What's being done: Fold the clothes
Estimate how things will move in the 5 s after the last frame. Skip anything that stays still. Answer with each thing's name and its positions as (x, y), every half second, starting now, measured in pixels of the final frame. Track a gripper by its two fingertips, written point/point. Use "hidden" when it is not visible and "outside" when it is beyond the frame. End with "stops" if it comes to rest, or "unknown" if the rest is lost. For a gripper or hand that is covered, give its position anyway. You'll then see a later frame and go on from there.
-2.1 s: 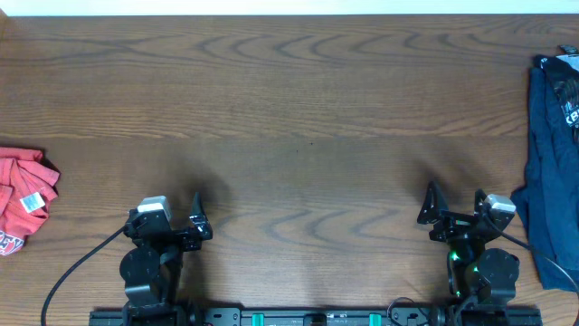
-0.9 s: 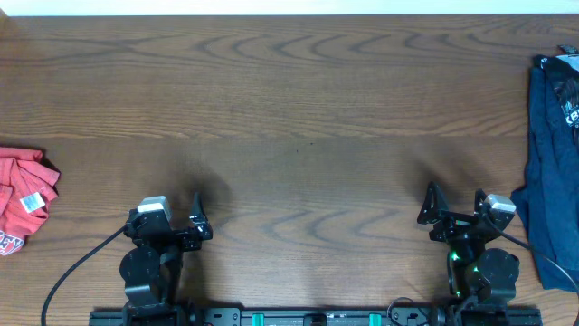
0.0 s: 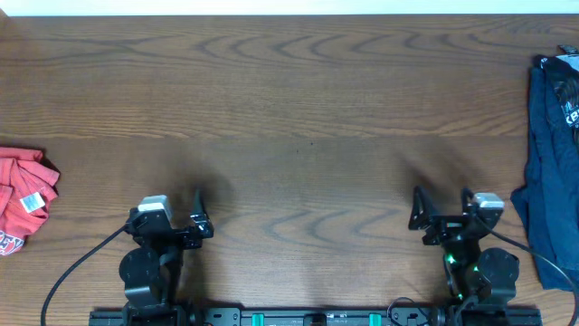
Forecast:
robot's left gripper: (154, 198)/(199, 192) (163, 181)/(210, 182) (190, 165)/(229, 162) (204, 167)/(240, 164) (205, 172)/(240, 168) (219, 177)/(254, 178) (230, 185)/(267, 190) stops
robot's right gripper: (420, 188)/(463, 188) (416, 179)/(462, 174) (405, 165)/(447, 172) (414, 185)/(460, 194) (455, 172)/(502, 187) (512, 130)/(557, 155) (577, 173)/outside outside (559, 159)/outside (569, 175)/outside (576, 175)/outside

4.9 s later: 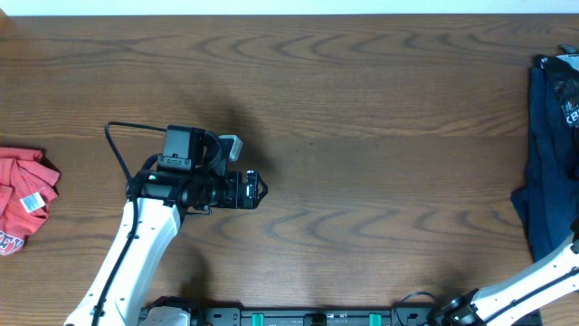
black patterned jersey: (566, 92) (566, 92) (566, 92) (566, 92) (526, 116) (394, 133) (347, 145) (356, 149) (359, 149) (378, 158) (396, 166)
robot's left gripper: (231, 188)/(267, 190) (231, 188)/(267, 190) (231, 188)/(267, 190) (231, 185)/(268, 187) (231, 185)/(268, 187) (231, 183)/(268, 186) (232, 170)/(269, 173) (226, 150)/(265, 151) (220, 148)/(259, 148) stops
robot's right gripper: (574, 176)/outside outside outside outside (531, 67)/(531, 67) (372, 79)/(372, 79) (353, 132)/(353, 132) (380, 148)/(380, 148) (364, 216)/(364, 216) (411, 188)/(411, 188) (475, 178)/(481, 183)

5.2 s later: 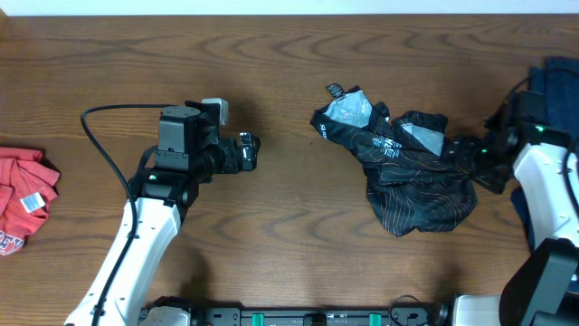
black patterned jersey: (403, 168) (403, 168) (403, 168) (403, 168) (403, 168) (383, 149) (347, 126) (310, 103) (289, 88) (311, 78) (331, 76)
robot's left gripper: (220, 142)/(259, 141) (263, 145)/(293, 146) (299, 126)/(321, 122) (337, 150)/(357, 141) (353, 134)/(354, 133) (339, 91)/(340, 90) (294, 60)/(295, 60) (257, 18)/(258, 17) outside outside outside
robot's right gripper: (446, 158)/(477, 177) (396, 132)/(424, 138) (419, 94)/(454, 98) (390, 109)/(429, 106) (406, 120)/(435, 116) (420, 120)/(426, 119) (411, 124)/(411, 124) (394, 123)/(394, 123) (372, 121)/(372, 121) (362, 123)/(362, 123) (432, 108)/(432, 108)

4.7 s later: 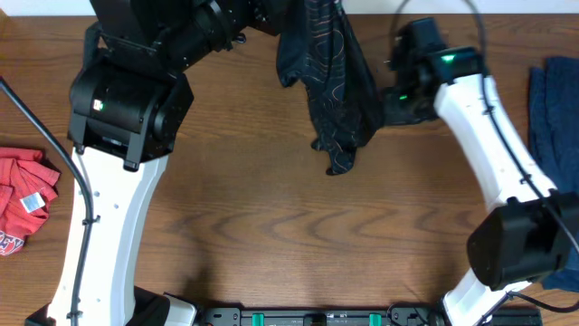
black patterned jersey: (330, 74) (332, 77) (306, 91) (281, 106) (288, 110) (346, 100) (404, 91) (350, 162) (322, 160) (312, 153) (310, 152)
robot's left gripper: outside outside outside outside (236, 27)/(237, 27) (316, 10)/(317, 10) outside (309, 14)/(311, 14) (259, 52)/(260, 52) (176, 61)/(190, 60) (189, 88)/(197, 87)
robot's right gripper: (391, 117)/(391, 117) (451, 93)/(451, 93) (484, 84)/(484, 84) (476, 86)/(476, 86) (457, 89)/(457, 89) (440, 84)/(440, 84) (454, 84)/(454, 84) (454, 86)/(454, 86) (452, 90)/(452, 90) (432, 88)/(457, 91) (420, 106)/(453, 108)

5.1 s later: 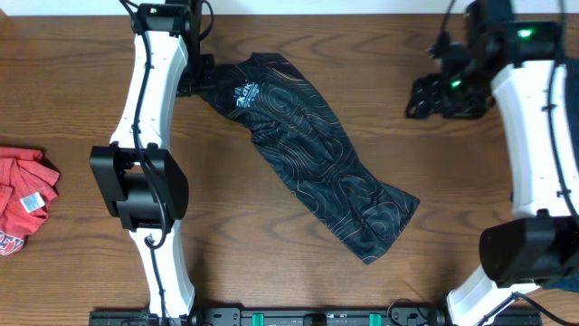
black patterned jersey: (310, 152) (310, 152) (310, 152) (310, 152) (320, 149) (319, 149) (319, 149) (333, 134) (351, 98) (403, 91) (423, 101)
robot's left gripper: (191, 92)/(198, 92) (193, 98)/(200, 97) (196, 98)/(203, 98) (198, 99)/(204, 98) (201, 96)/(208, 95) (205, 96)/(211, 95) (205, 96)/(212, 95) (205, 95)/(212, 94) (215, 92)/(226, 90) (242, 90)/(255, 87) (267, 92)/(280, 91)
robot's right gripper: (410, 112)/(442, 113) (352, 211)/(382, 208) (377, 191)/(407, 198) (380, 193)/(406, 206) (410, 167)/(433, 183) (413, 177)/(436, 194) (417, 190)/(417, 190) (444, 110)/(444, 110) (472, 44)/(472, 44) outside outside

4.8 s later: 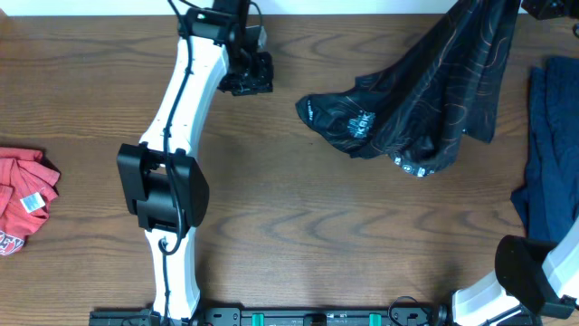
black patterned jersey: (423, 100) (423, 104) (423, 104) (423, 104) (410, 97) (388, 80) (362, 66) (336, 84) (330, 116) (337, 130) (337, 129)
robot's left gripper: (258, 89)/(271, 88) (286, 110)/(301, 110) (321, 123)/(344, 123) (327, 132)/(333, 132) (324, 118)/(325, 118) (244, 24)/(245, 24) (149, 16)/(151, 15) (105, 33)/(106, 32) (88, 78)/(90, 78) (162, 49)/(163, 49) (206, 72)/(207, 72)
robot's right gripper: outside outside outside outside outside outside outside outside outside outside (498, 66)/(498, 66)

